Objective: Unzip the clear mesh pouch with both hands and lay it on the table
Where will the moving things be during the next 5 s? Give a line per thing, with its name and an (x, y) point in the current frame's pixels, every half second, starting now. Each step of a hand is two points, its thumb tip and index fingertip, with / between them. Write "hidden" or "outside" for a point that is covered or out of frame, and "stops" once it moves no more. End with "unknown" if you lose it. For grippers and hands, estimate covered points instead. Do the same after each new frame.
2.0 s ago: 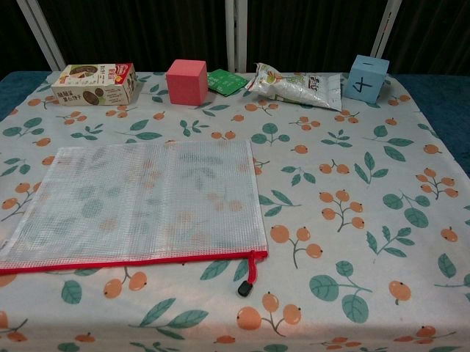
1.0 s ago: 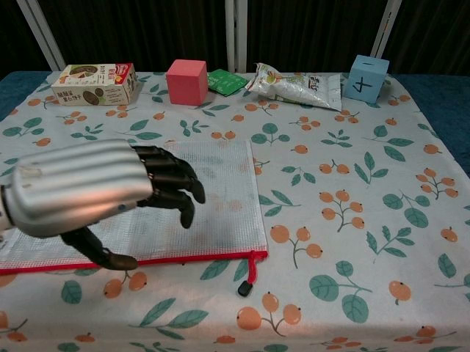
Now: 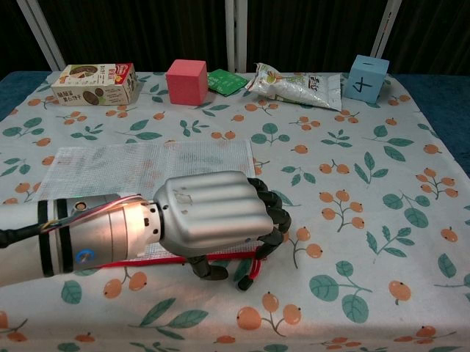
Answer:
clear mesh pouch with red zipper: (140, 204) (140, 204) (139, 203) (137, 202) (137, 202) (136, 202) (135, 201) (129, 197) (123, 193) (118, 189) (114, 186)
left robot hand: (226, 274)/(257, 257) (243, 277)/(272, 259) (243, 273)/(261, 258) (242, 272)/(249, 261) (242, 269)/(246, 262) (241, 267)/(245, 260) (236, 258)/(239, 252) (210, 217)/(212, 211) (191, 186)/(192, 180) (174, 169)/(174, 162) (162, 158)/(162, 152)
right robot hand: outside outside outside outside outside outside outside outside (399, 104)/(341, 32) (279, 139)/(229, 91) (225, 161)/(189, 129)

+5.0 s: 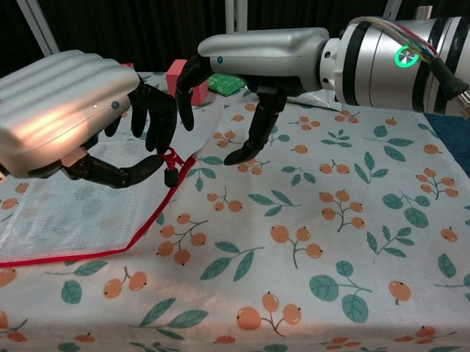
clear mesh pouch with red zipper: (114, 186) (114, 186) (113, 186) (110, 177) (126, 145) (153, 111) (174, 73) (192, 49) (209, 34) (222, 26) (231, 22)
left robot hand: (162, 158)/(162, 152) (162, 159)/(161, 153) (159, 159)/(158, 153) (148, 136)/(147, 130) (133, 89)/(129, 83) (136, 88)/(132, 82) (132, 98)/(128, 92) (126, 108)/(123, 103) (117, 129)/(116, 123) (112, 148)/(111, 143) (108, 161)/(107, 156)
right robot hand: (225, 161)/(189, 129) (211, 168)/(192, 148) (201, 159)/(193, 151) (185, 131)/(181, 122) (178, 66)/(174, 48) (175, 32)/(170, 15) outside outside outside outside outside

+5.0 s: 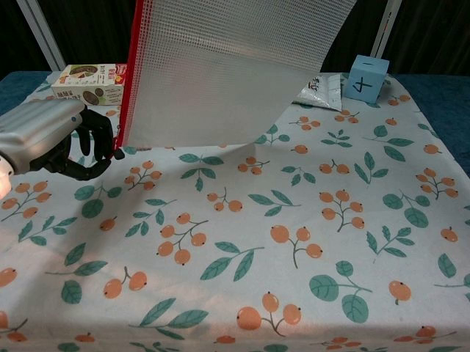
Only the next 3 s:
clear mesh pouch with red zipper: (231, 22) (231, 22) (231, 53) (258, 150) (295, 185) (307, 186) (306, 195)
left robot hand: (108, 161)/(107, 156) (103, 169)/(102, 164) (73, 162)/(82, 106) (33, 138)/(27, 77) (26, 143)/(22, 72) outside outside
right robot hand: outside outside outside (283, 103)/(278, 92) (366, 155)/(360, 149) (436, 206)/(340, 120) (469, 172)/(419, 99)

